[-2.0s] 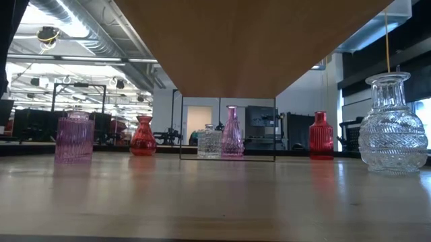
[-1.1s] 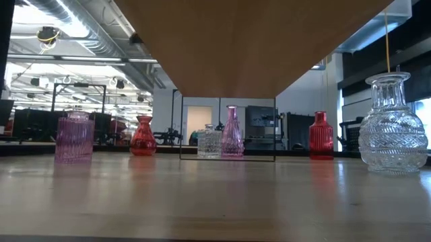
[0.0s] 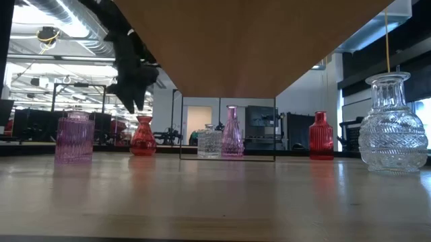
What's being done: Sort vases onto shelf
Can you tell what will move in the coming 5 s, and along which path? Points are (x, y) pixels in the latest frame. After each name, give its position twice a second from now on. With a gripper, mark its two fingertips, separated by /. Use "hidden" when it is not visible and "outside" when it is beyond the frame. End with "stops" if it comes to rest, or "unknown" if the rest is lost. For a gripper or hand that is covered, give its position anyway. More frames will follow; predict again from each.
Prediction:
red tapered glass vase: (143, 136) (143, 136) (148, 117) (153, 98) (156, 87) hidden hidden hidden hidden hidden hidden
robot's left gripper: (135, 114)/(142, 111) (139, 122)/(147, 118) (143, 123)/(144, 123) (146, 106)/(147, 105) (147, 56)/(147, 56) (160, 1)/(161, 0) outside outside outside outside outside

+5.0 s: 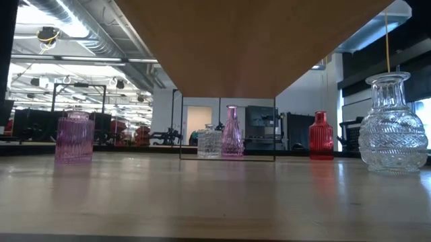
robot's left gripper: outside outside outside outside outside (185, 23)/(185, 23) (183, 39)/(183, 39) stops
robot's right gripper: outside outside outside outside outside outside outside/(256, 5) (243, 14)/(247, 22) (237, 14)/(244, 30) (219, 5)/(226, 21) (217, 12)/(223, 27)

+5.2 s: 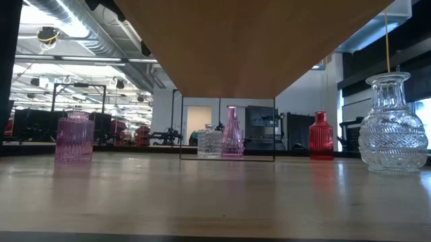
red ribbed cylindrical vase: (321, 136) (321, 136) (321, 136) (321, 136) (321, 136) (321, 136) (321, 136) (321, 136) (321, 136) (322, 136) (322, 117)
robot's left gripper: (183, 37)/(183, 37) (183, 37)/(183, 37) (184, 37)/(184, 37) (202, 53)/(202, 53) (205, 49)/(205, 49) (182, 51)/(182, 51) (183, 49)/(183, 49) (187, 44)/(187, 44) stops
robot's right gripper: (216, 10)/(223, 26) (213, 1)/(222, 21) outside/(220, 9) outside outside (313, 11)/(331, 15) (330, 75)/(349, 80) (315, 81)/(331, 83) (313, 106)/(330, 106) (318, 113)/(326, 113) (315, 103)/(320, 104)

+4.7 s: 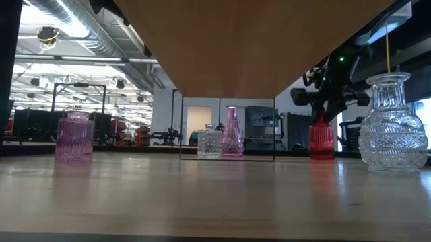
red ribbed cylindrical vase: (322, 136) (322, 100) (325, 63) hidden hidden hidden hidden hidden hidden hidden hidden
robot's right gripper: (318, 112)/(323, 112) (317, 83)/(323, 84) (313, 12)/(316, 15) outside outside outside/(266, 3) (260, 1)/(265, 12) (255, 0)/(261, 12) outside outside outside

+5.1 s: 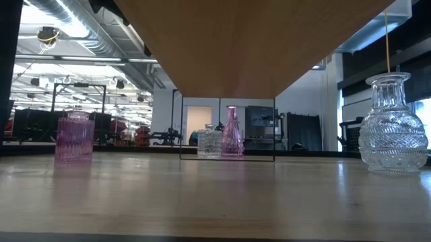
robot's left gripper: (187, 43)/(187, 43) (187, 43)/(187, 43) (187, 43)/(187, 43) (187, 43)/(187, 43) (187, 43)/(187, 43) (182, 50)/(182, 50) (178, 55)/(178, 55) stops

